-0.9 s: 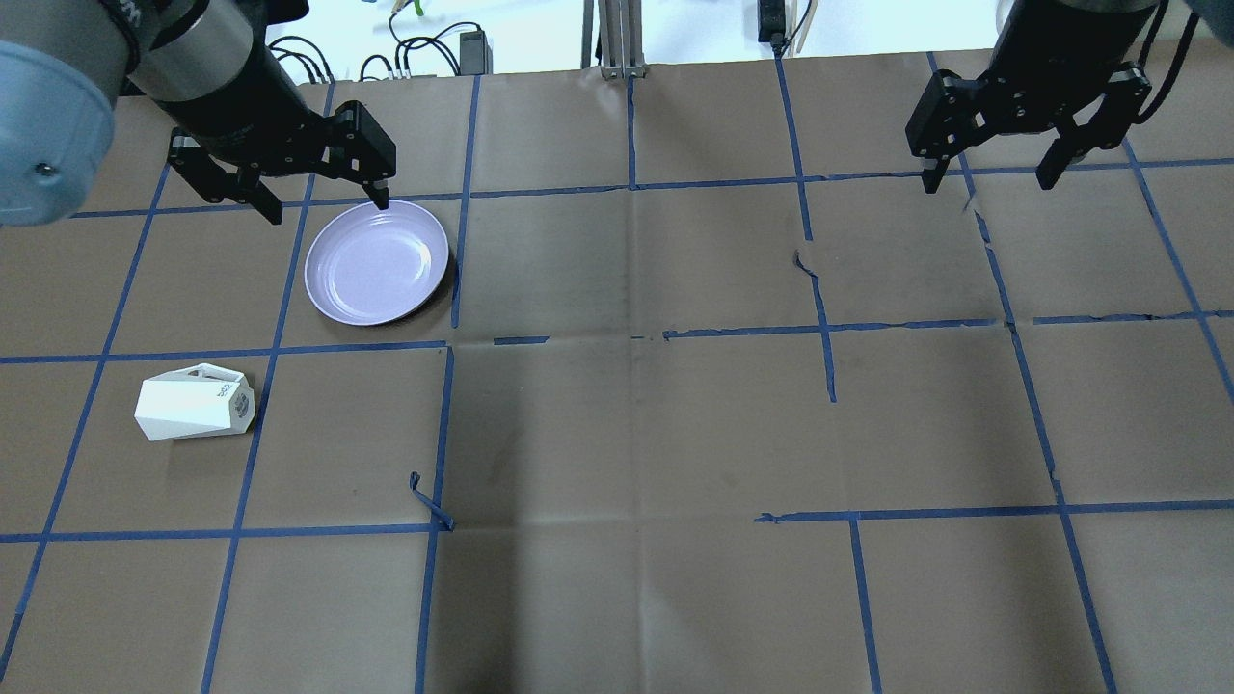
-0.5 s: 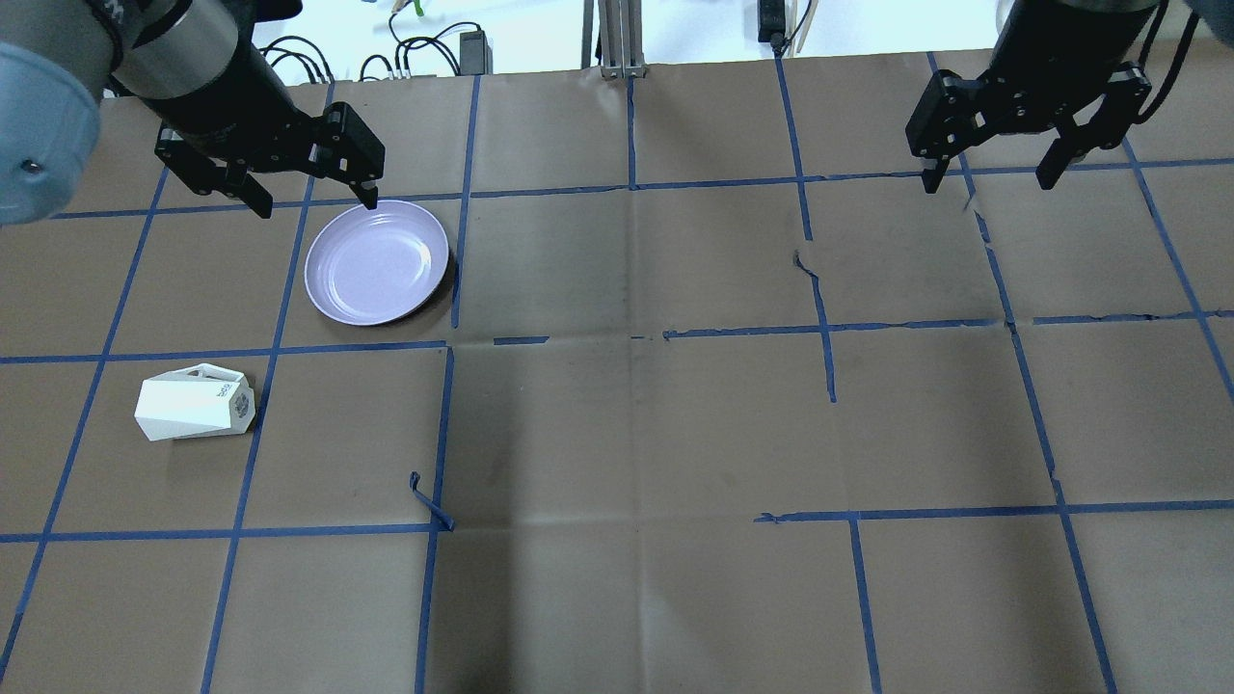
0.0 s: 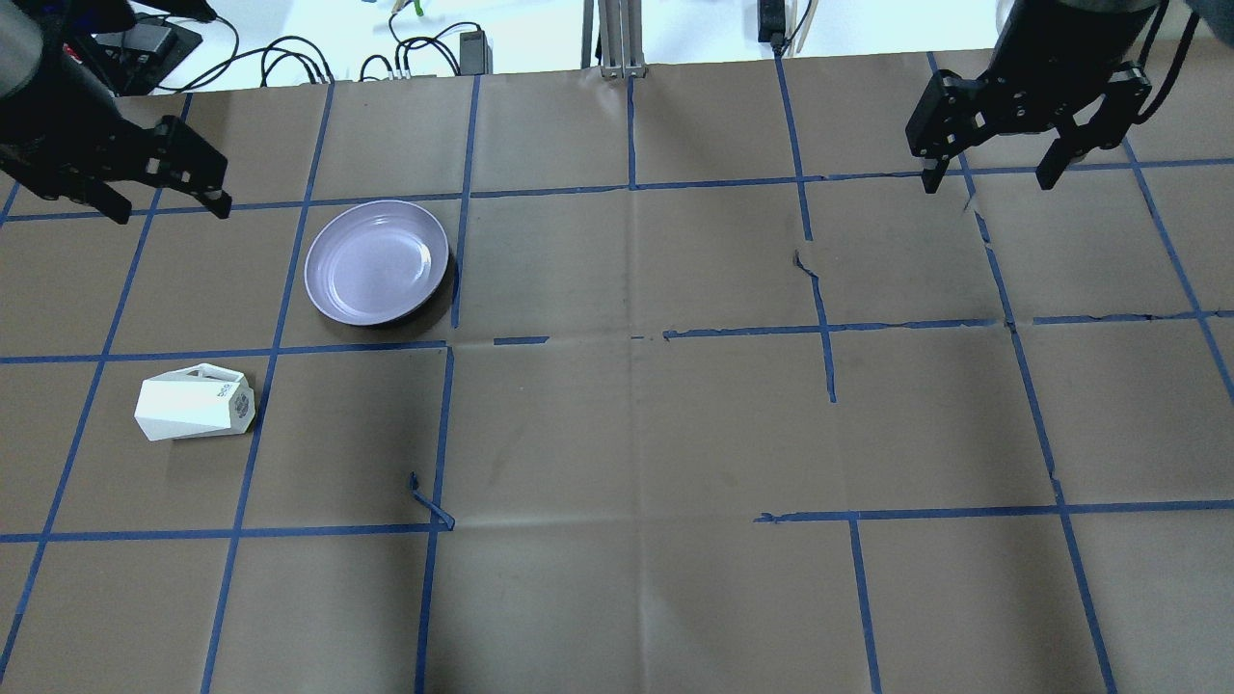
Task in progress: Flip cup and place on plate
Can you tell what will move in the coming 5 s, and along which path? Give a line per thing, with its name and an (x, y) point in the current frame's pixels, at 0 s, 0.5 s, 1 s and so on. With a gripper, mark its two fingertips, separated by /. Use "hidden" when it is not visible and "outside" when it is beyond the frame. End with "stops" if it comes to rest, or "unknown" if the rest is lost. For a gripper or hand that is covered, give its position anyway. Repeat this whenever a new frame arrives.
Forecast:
white faceted cup: (195, 403) (195, 403) (195, 403) (195, 403) (195, 403) (191, 396) (167, 337) (187, 270) (275, 219) (342, 238) (365, 254)
robot's left gripper: (132, 216)/(225, 211) (1, 253)/(76, 252) outside/(50, 296) (67, 361)/(91, 355) (153, 394)/(163, 384) (177, 390)/(180, 387) (148, 341)/(149, 340) (191, 255)/(194, 255) (304, 208)/(307, 210) (369, 230)/(372, 232) (389, 250)/(393, 252)

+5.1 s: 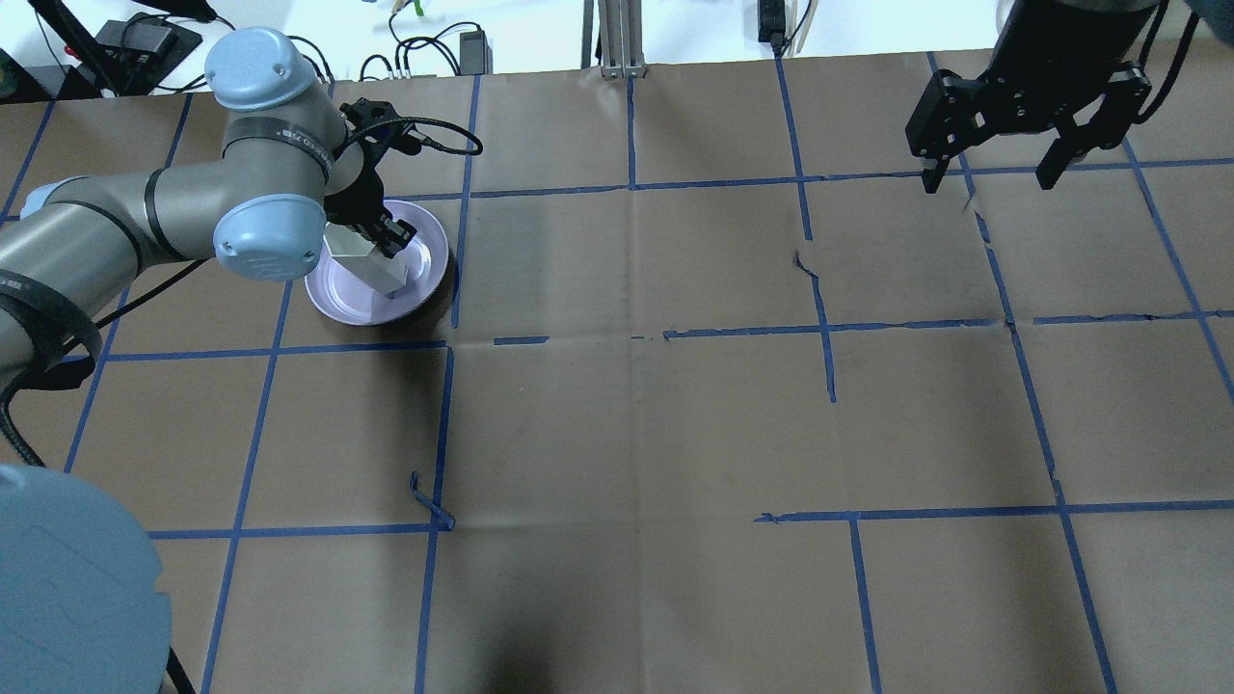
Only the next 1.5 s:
robot's left gripper: (388, 252)/(395, 256) (359, 229)/(407, 253) (324, 202)/(397, 219) (304, 208)/(392, 213)

